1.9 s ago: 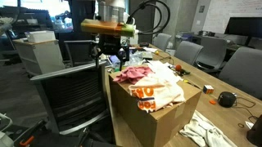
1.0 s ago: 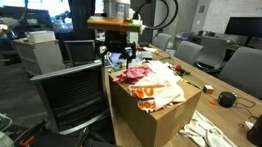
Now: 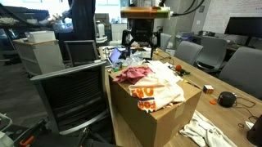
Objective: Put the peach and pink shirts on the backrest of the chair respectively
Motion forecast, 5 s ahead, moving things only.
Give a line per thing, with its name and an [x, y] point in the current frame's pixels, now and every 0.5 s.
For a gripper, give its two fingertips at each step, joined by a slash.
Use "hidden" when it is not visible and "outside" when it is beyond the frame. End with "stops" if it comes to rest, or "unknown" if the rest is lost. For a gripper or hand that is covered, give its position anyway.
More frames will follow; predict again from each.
peach shirt with orange lettering: [156, 94] [156, 94] [156, 94] [156, 94] [155, 94] [154, 93] [153, 90] [152, 88] [145, 71] [133, 58] [119, 51]
gripper: [150, 57]/[130, 56] [156, 72]/[138, 67] [158, 86]/[141, 79] [157, 94]/[141, 86] [155, 99]/[139, 91] [151, 99]/[141, 93] [149, 92]/[147, 91] [147, 81]/[144, 80] [141, 61]/[137, 60] [128, 46]/[125, 46] [114, 42]/[111, 42]

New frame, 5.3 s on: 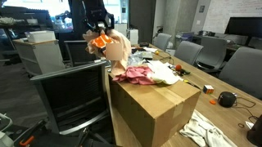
peach shirt with orange lettering: [110, 47] [94, 50] [79, 52] [74, 50] [70, 49] [67, 51] [65, 55] [62, 57] [60, 58] [60, 61] [61, 66]
gripper: [106, 39]/[103, 40] [90, 40]/[87, 41] [77, 43]/[73, 44] [71, 41]/[68, 41] [70, 38]/[67, 39] [66, 43]/[63, 44] [63, 48]/[60, 49] [60, 50]/[57, 51] [58, 50]/[55, 51] [58, 50]/[55, 51] [62, 49]/[51, 52]

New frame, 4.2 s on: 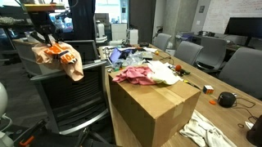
peach shirt with orange lettering: [59, 58] [61, 63] [62, 69] [63, 73] stops
gripper: [58, 50]/[55, 50] [59, 51]/[55, 52] [64, 48]/[49, 52] [70, 43]/[52, 47] [84, 37]/[66, 40] [97, 33]/[80, 36] [110, 31]/[94, 34] [117, 32]/[101, 34] [116, 35]/[101, 36] [119, 38]/[105, 36] [126, 49]/[114, 44]

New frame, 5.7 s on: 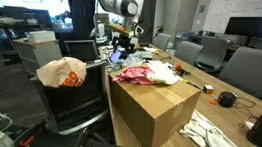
pink shirt: [135, 76] [135, 76] [135, 76] [135, 76] [135, 76] [135, 76] [135, 76] [136, 75] [137, 70] [136, 61] [131, 52]
gripper: [125, 59]/[115, 53] [127, 67]/[118, 61] [130, 72]/[123, 66] [130, 76]/[124, 70] [126, 75]/[121, 70] [125, 80]/[120, 74] [124, 80]/[122, 77] [125, 77]/[124, 76] [128, 69]/[127, 68] [128, 60]/[127, 59] [123, 51]/[122, 50]

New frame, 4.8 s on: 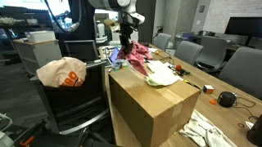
pink shirt: [134, 56] [126, 47] [119, 43] [113, 43] [109, 44] [107, 49] [106, 50] [102, 50] [98, 50] [97, 51] [96, 51]
gripper: [126, 55]/[125, 54] [118, 46]/[117, 45] [111, 43]/[109, 42] [105, 42]/[103, 42] [100, 43]/[98, 43] [99, 49]/[97, 49] [98, 52]/[96, 51] [94, 52]/[93, 52] [90, 50]/[88, 51] [89, 53]/[87, 53] [89, 53]/[87, 53]

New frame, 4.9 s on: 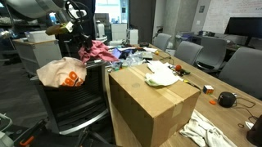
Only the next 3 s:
pink shirt: [97, 52] [94, 49] [92, 47] [95, 65] stops
gripper: [89, 54]/[87, 54] [88, 51]/[86, 52] [86, 49]/[84, 50] [89, 47]/[81, 49] [90, 45]/[78, 49] [91, 48]/[77, 52] [92, 48]/[77, 50]

